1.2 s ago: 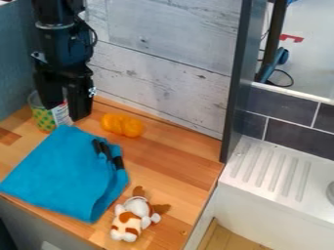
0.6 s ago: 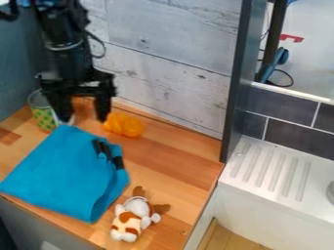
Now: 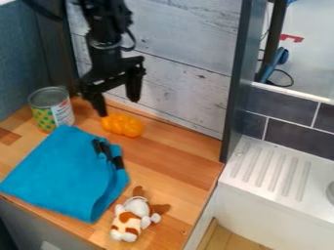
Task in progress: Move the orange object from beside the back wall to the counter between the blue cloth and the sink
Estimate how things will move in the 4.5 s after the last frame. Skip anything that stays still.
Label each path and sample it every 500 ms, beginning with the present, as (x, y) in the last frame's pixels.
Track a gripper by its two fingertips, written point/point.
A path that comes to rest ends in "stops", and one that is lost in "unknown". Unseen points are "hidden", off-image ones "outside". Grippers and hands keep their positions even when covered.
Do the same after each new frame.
orange toy bread: (123, 125) (123, 125) (123, 126) (123, 127) (128, 121) (155, 123) (173, 139) (170, 151) (171, 160) (174, 169)
black robot gripper: (103, 115)/(134, 101) (118, 126)/(138, 107) (117, 131)/(134, 112) (116, 137)/(129, 118) (120, 133)/(133, 115) (143, 133)/(164, 119) (157, 146)/(188, 139) (154, 155)/(187, 154) (156, 160)/(188, 164) (158, 158)/(192, 159)

